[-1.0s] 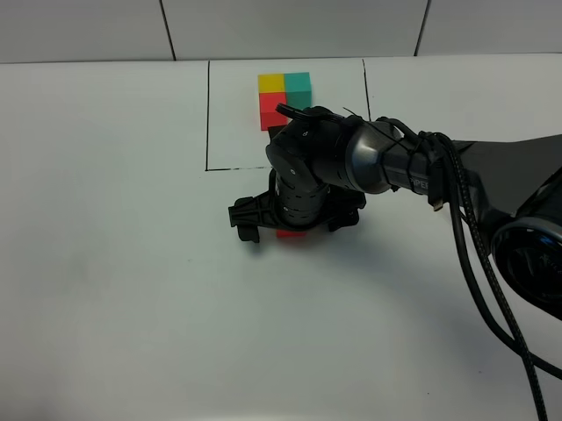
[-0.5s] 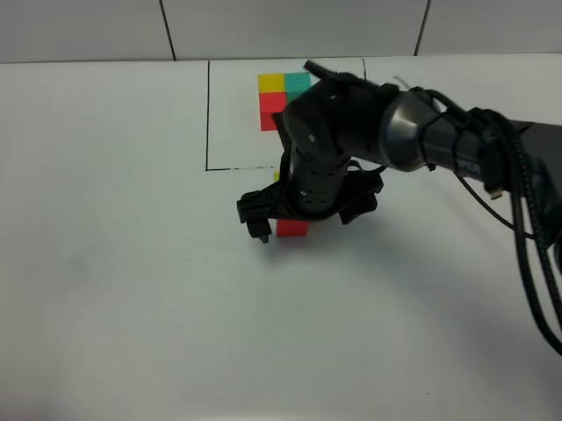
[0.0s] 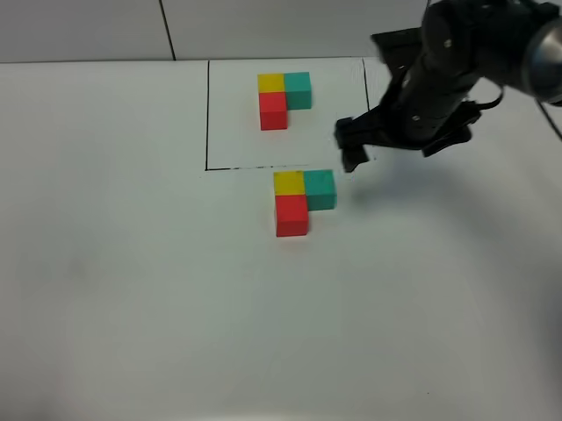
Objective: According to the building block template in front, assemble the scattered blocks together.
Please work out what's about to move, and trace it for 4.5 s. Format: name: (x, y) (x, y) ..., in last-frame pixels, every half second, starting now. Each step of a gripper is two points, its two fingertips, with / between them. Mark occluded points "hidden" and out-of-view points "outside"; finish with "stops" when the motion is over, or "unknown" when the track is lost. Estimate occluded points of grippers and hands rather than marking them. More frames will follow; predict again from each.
black robot gripper: (350, 171)/(427, 155) (460, 139)/(536, 131) (511, 146)/(560, 143) (537, 167)/(560, 167) outside outside outside outside outside outside

